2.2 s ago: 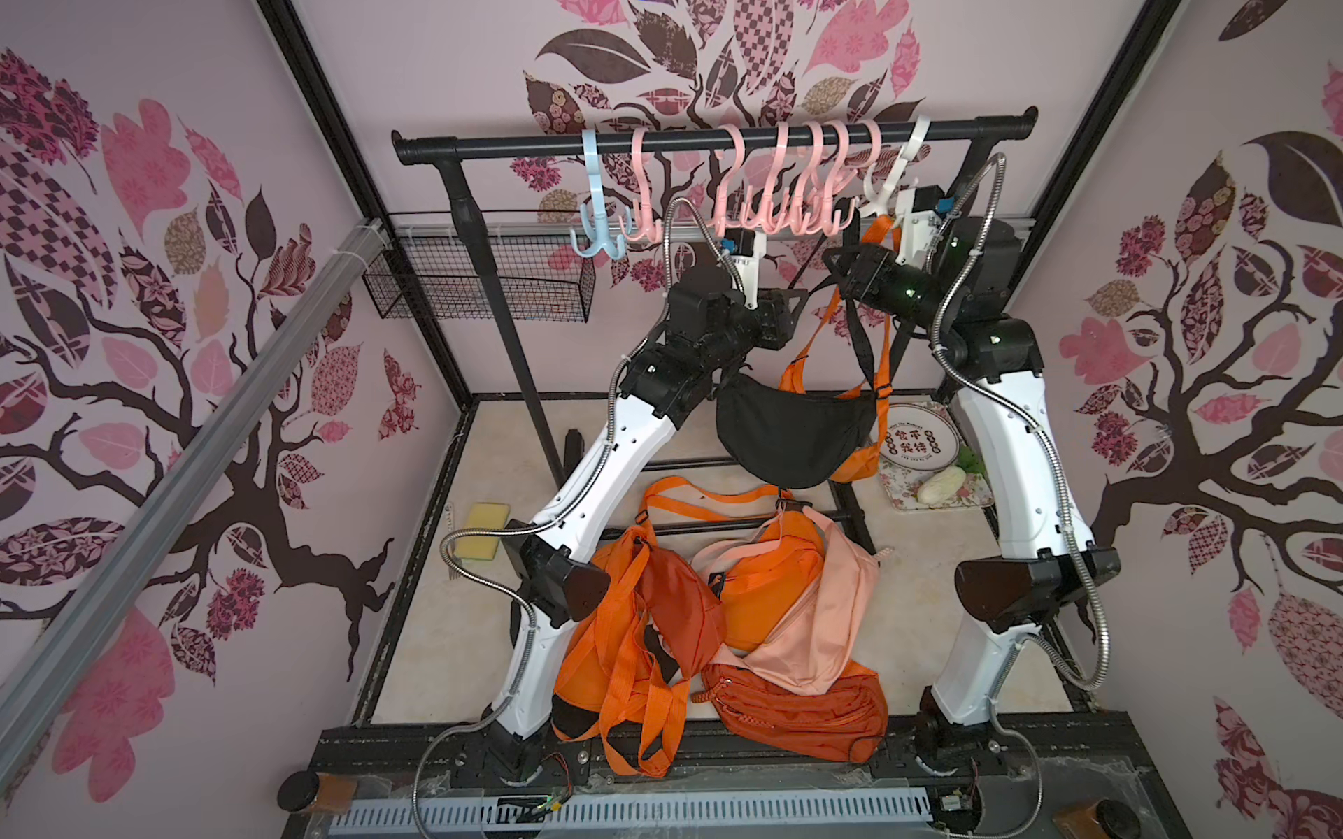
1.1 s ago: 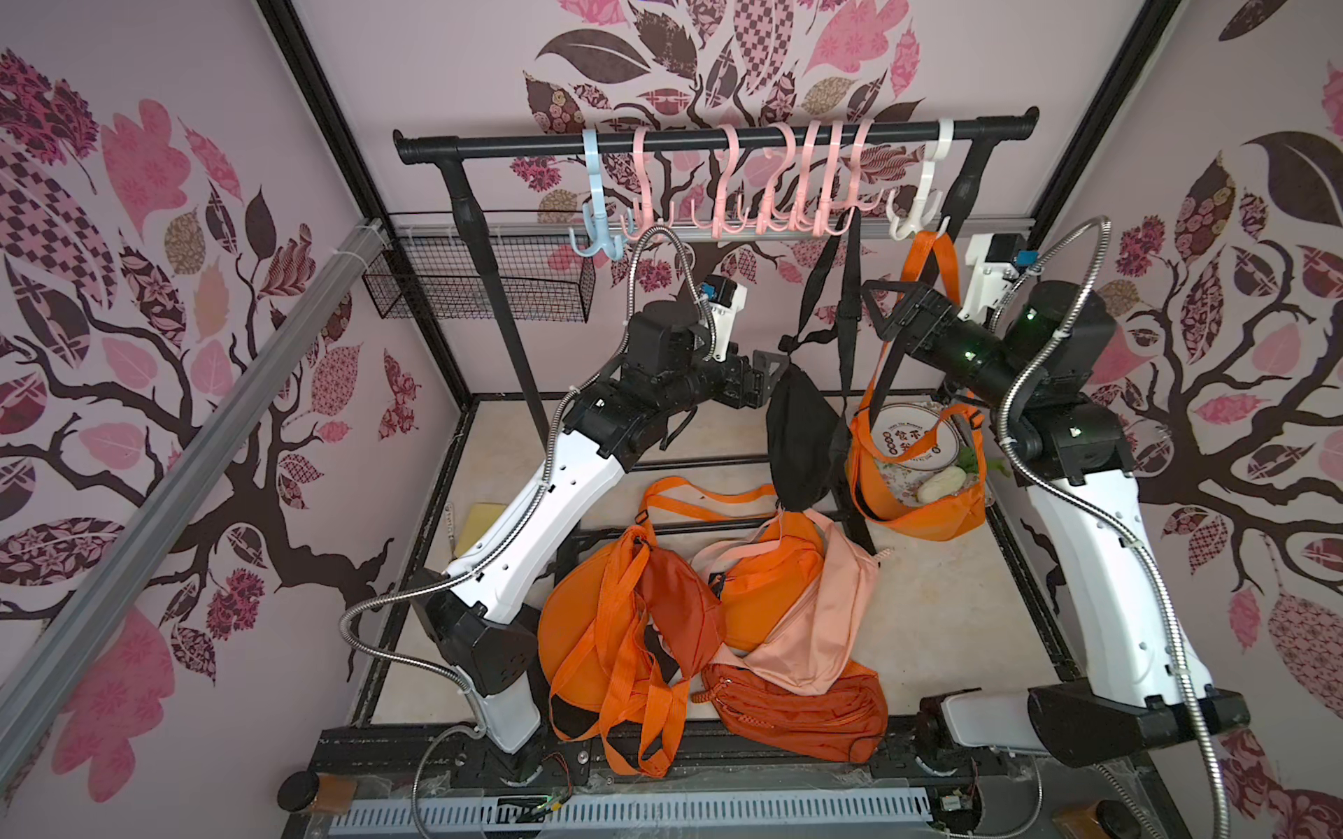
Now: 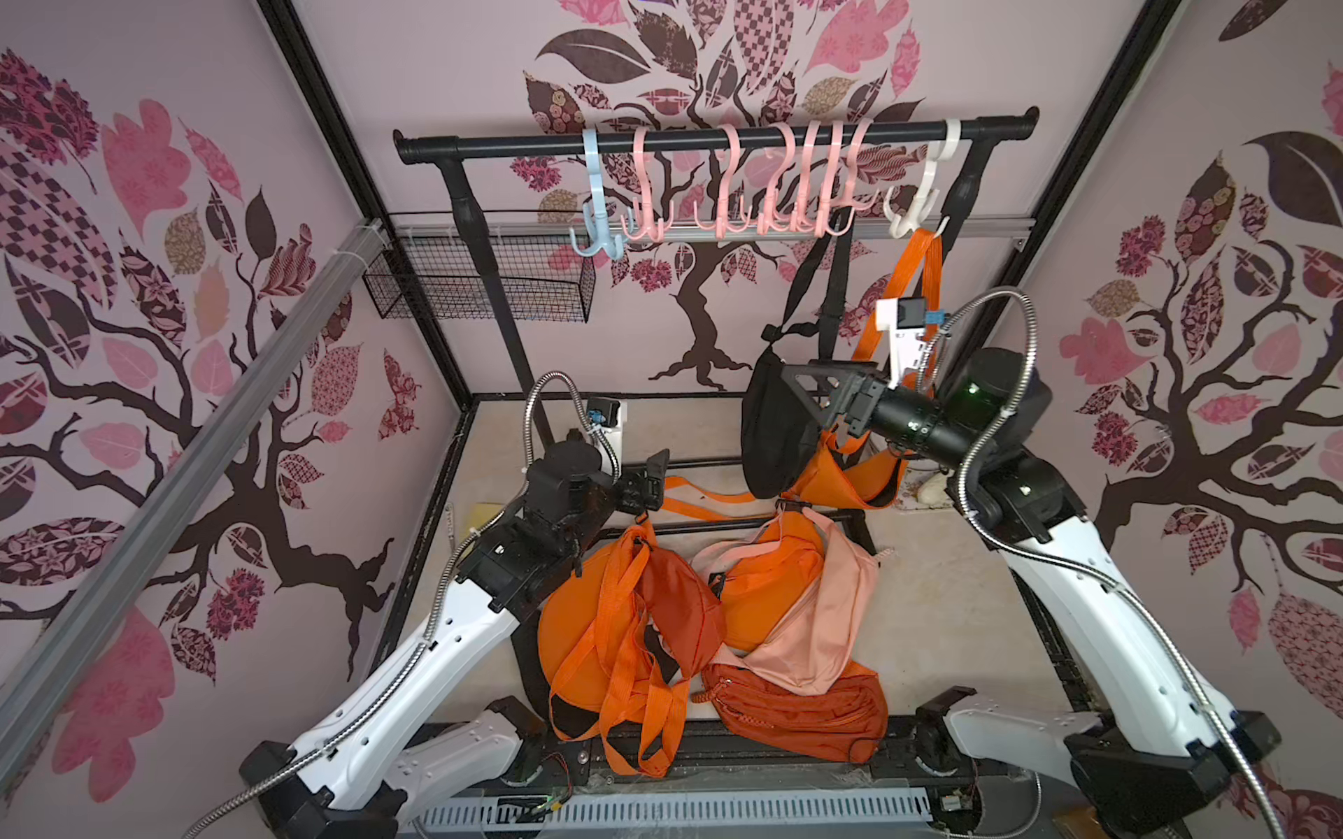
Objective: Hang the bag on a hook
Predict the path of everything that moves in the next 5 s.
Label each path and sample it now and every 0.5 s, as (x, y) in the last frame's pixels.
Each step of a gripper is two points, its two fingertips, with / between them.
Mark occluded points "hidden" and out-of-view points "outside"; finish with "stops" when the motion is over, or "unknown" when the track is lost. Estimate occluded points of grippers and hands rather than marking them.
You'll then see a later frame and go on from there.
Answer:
black crescent bag: (779, 424) (783, 424) (794, 418) (822, 417) (838, 447) (841, 439) (829, 404) (820, 417) stops
orange crescent bag: (850, 466) (853, 464) (857, 465) (865, 468) (873, 462) (878, 458) (881, 461) (884, 465) (888, 468) (875, 466) (873, 468)
left gripper: (669, 449)/(661, 470) (660, 449)/(653, 470) (653, 449)/(646, 470) (656, 452)/(649, 473) (662, 464)/(653, 485) (664, 481)/(655, 502) (665, 500)/(657, 521) (639, 503)/(633, 524) (602, 497)/(600, 518) (579, 499)/(579, 520) (579, 499)/(579, 520)
right gripper: (789, 365)/(783, 373) (731, 351)/(730, 362) (706, 337)/(709, 350) (781, 336)/(781, 353) (785, 356)/(784, 374) (775, 400)/(773, 413) (781, 472)/(779, 485) (738, 576)/(735, 589) (682, 688)/(680, 698) (655, 701)/(661, 715) (676, 665)/(684, 680)

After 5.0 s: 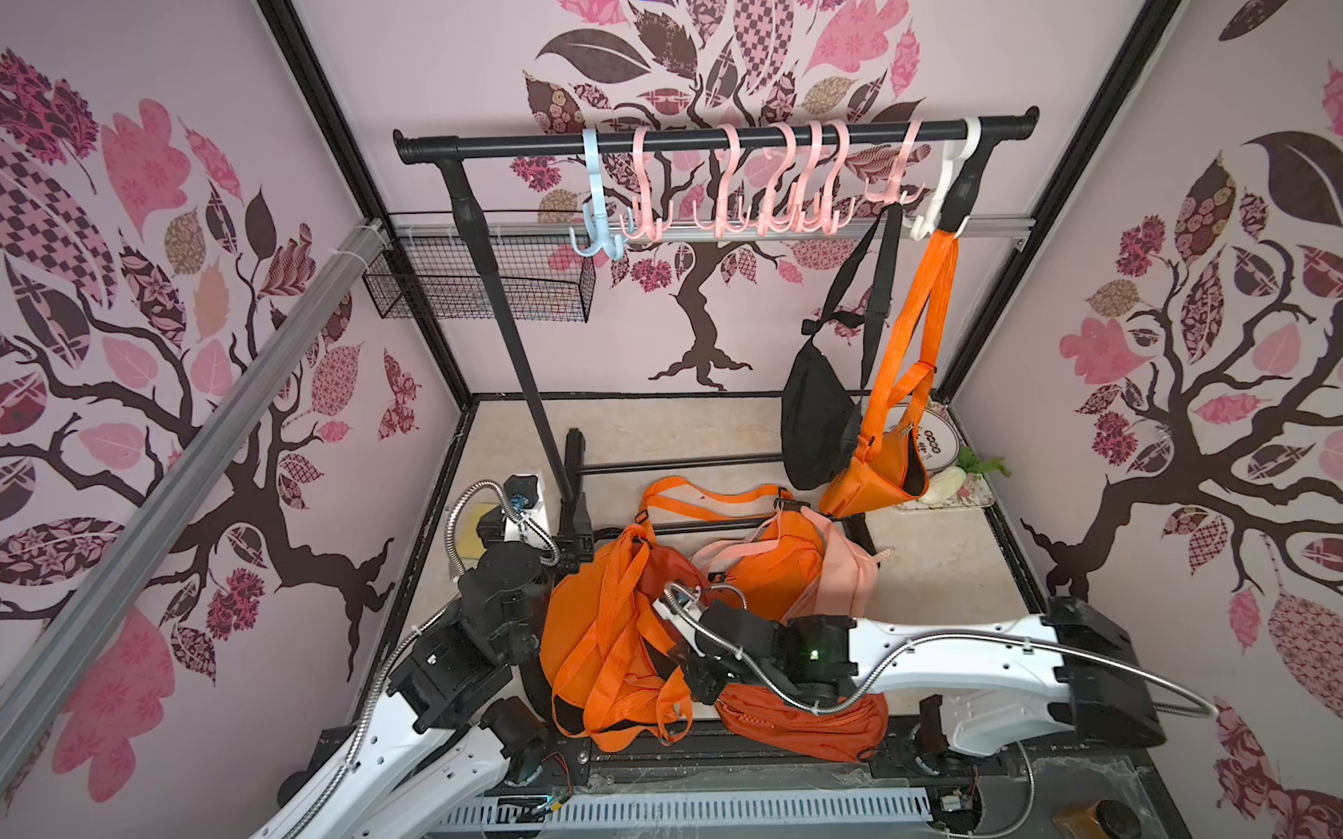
rust bag with orange strap: (667, 604) (705, 603) (743, 615) (732, 671) (734, 675) (734, 683) (736, 692) (760, 650) (790, 570) (811, 473) (813, 425)
left gripper: (579, 499)/(579, 520) (652, 534)/(634, 566) (697, 562)/(671, 589) (728, 564)/(699, 589) (733, 572)/(712, 592) (730, 574)/(716, 596) (748, 547)/(732, 568) (746, 519)/(756, 532) (761, 450)/(780, 459) (773, 308)/(795, 311) (786, 261)/(802, 268)
right gripper: (676, 665)/(684, 680) (706, 572)/(705, 582) (737, 520)/(734, 529) (734, 539)/(732, 547) (731, 553)/(728, 562) (727, 578)/(725, 586) (737, 601)/(735, 609) (818, 538)/(814, 548) (843, 412)/(840, 423) (881, 224)/(874, 233) (885, 171)/(877, 179)

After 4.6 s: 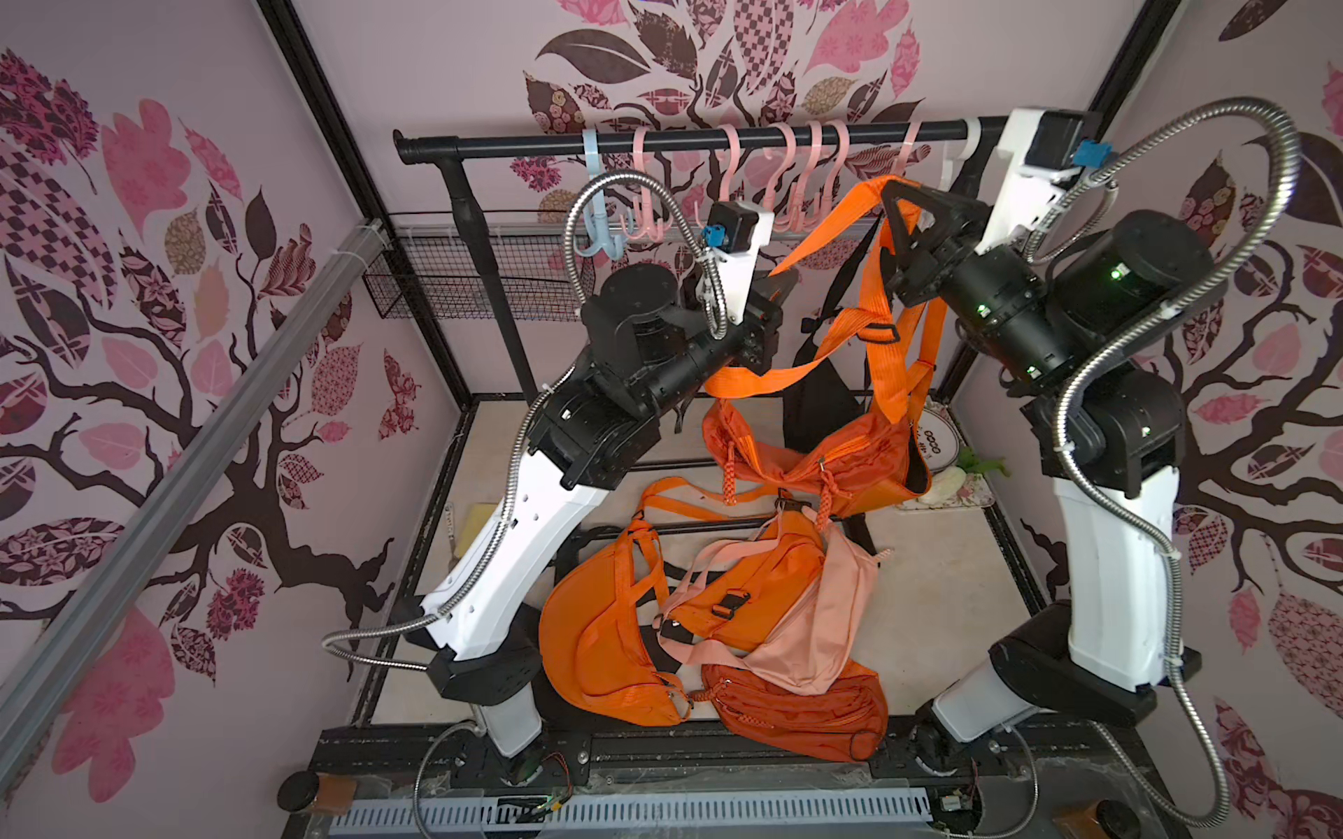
rust bag with orange strap: (814, 453) (812, 417) (805, 398) (809, 420) (798, 419) (818, 435) (814, 434) (813, 430) (812, 440) (808, 436) (805, 425)
left gripper: (774, 275)/(797, 277) (789, 258)/(804, 266) (786, 248)/(802, 252) (788, 265)/(803, 273) (803, 283)/(820, 290) (821, 305)/(840, 318) (760, 363)/(782, 386) (673, 451)/(676, 474) (623, 491)/(621, 514) (634, 493)/(630, 516) (639, 501)/(634, 523)
right gripper: (892, 182)/(883, 191) (883, 168)/(875, 176) (880, 157)/(872, 166) (858, 211)/(849, 219) (871, 247)/(863, 253) (900, 253)/(891, 260) (871, 311)/(855, 323) (797, 463)/(779, 479) (762, 587)/(751, 598) (755, 575)/(747, 585) (755, 553)/(749, 562)

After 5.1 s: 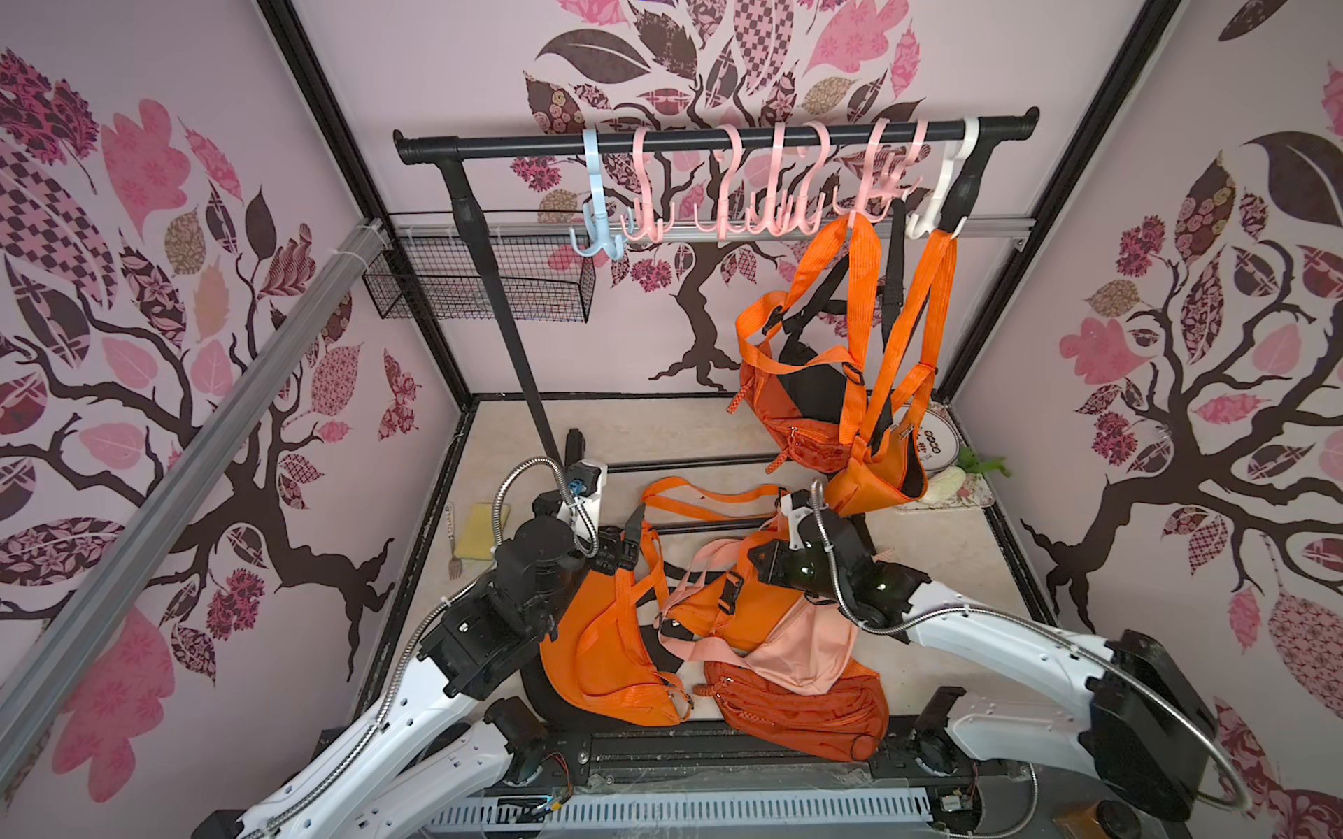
rust waist bag: (797, 707) (795, 676) (760, 644) (723, 622) (700, 612) stops
pink waist bag: (802, 615) (810, 607) (778, 618) (723, 647) (695, 662) stops
left gripper: (640, 503)/(636, 524) (678, 545)/(655, 573) (650, 535)/(633, 564) (594, 510)/(590, 538) (571, 497)/(571, 524) (584, 497)/(580, 522) (592, 499)/(588, 524) (595, 501)/(589, 526) (623, 510)/(613, 536) (695, 564)/(671, 588) (705, 562)/(703, 579)
right gripper: (755, 547)/(749, 556) (729, 515)/(725, 523) (705, 512)/(700, 520) (683, 519)/(679, 527) (687, 533)/(682, 543) (721, 557)/(713, 569) (725, 549)/(717, 564) (715, 546)/(714, 561) (724, 520)/(724, 531) (739, 516)/(737, 525) (745, 517)/(743, 526)

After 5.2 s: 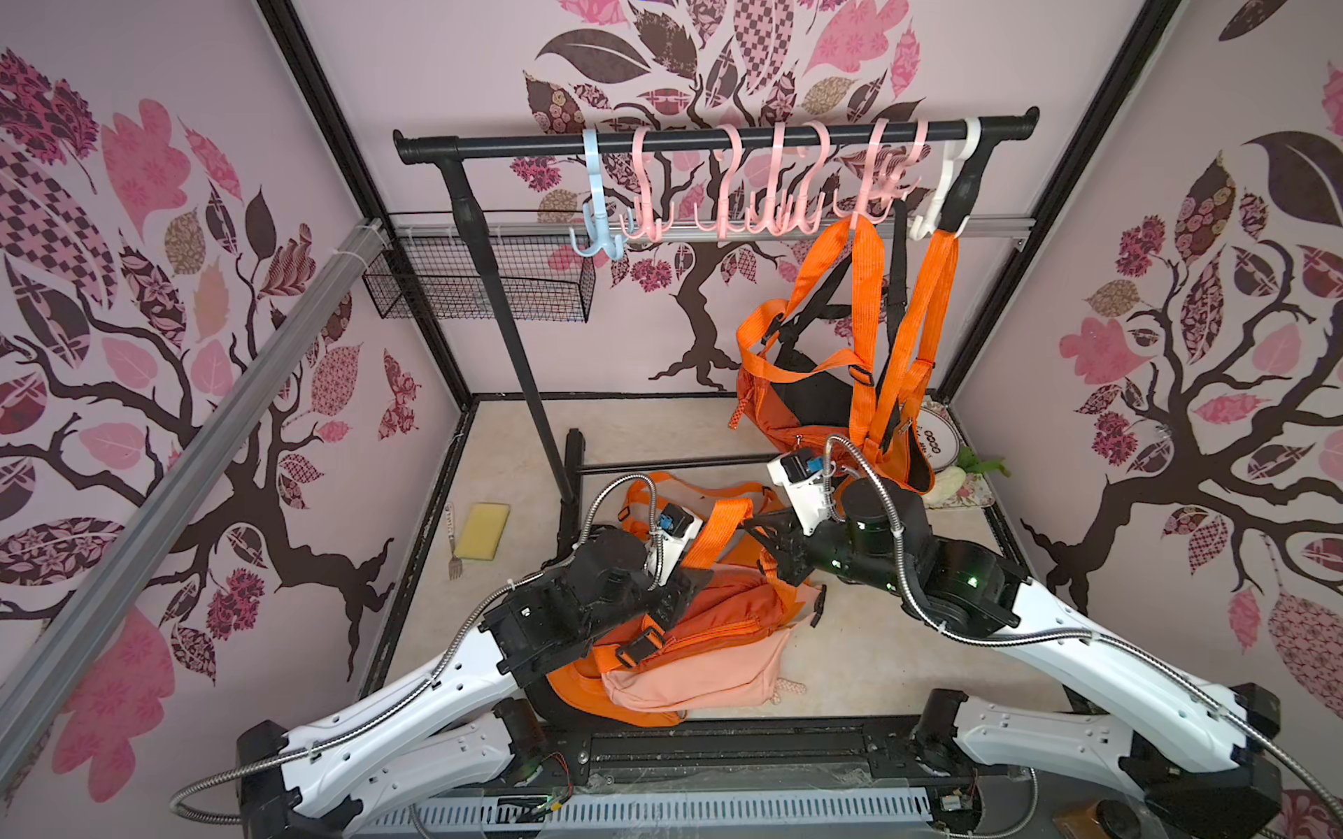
rust waist bag: (705, 615) (728, 598) (746, 533) (765, 468) (783, 403) (802, 413) stops
left gripper: (705, 558)/(711, 573) (690, 489)/(707, 497) (711, 415)/(730, 424) (732, 342)/(752, 350) (753, 268)/(774, 277) (758, 277)/(779, 285) (760, 285)/(781, 294) (766, 287)/(787, 294) (760, 277)/(785, 285) (753, 260)/(781, 266) (766, 277)/(793, 283)
right gripper: (747, 518)/(745, 526) (781, 451)/(776, 457) (805, 367)/(799, 375) (830, 283)/(823, 292) (854, 199)/(846, 210) (831, 199)/(823, 210) (812, 227)/(806, 235) (837, 235)/(829, 243) (852, 229)/(844, 237) stops

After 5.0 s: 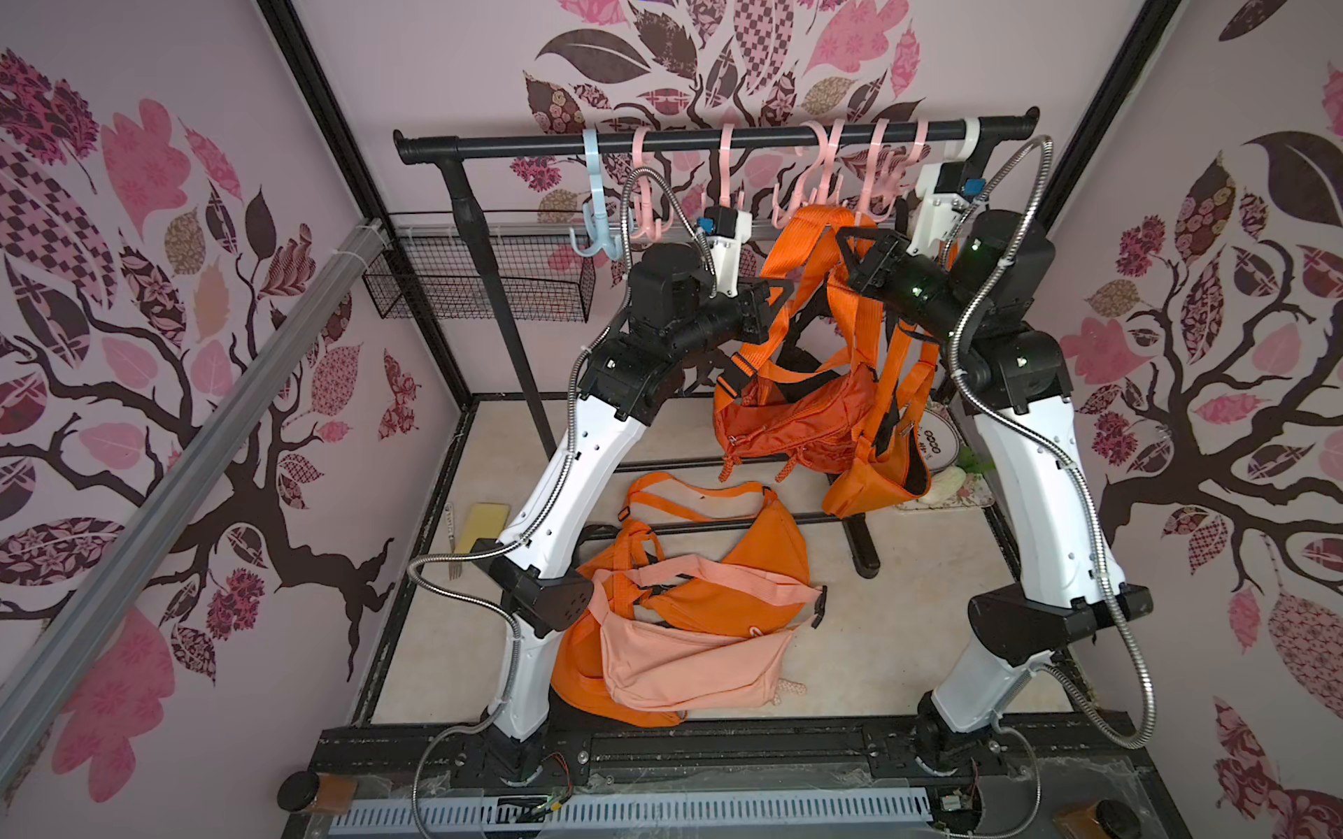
left gripper: (766, 277)/(793, 283) (770, 264)/(799, 268) (774, 277)/(799, 281) (773, 272)/(799, 277) (770, 264)/(798, 270) (758, 250)/(787, 254) (748, 255)/(775, 260) (741, 261)/(767, 267) (739, 266)/(764, 273) (733, 257)/(759, 262) (720, 251)/(748, 256)
right gripper: (844, 227)/(835, 233) (867, 206)/(858, 214) (869, 206)/(860, 214) (870, 199)/(861, 208) (876, 192)/(868, 201) (866, 182)/(858, 191) (835, 199)/(827, 206) (819, 214)/(811, 221) (820, 224)/(812, 231) (847, 215)/(837, 223) (813, 214)/(805, 223)

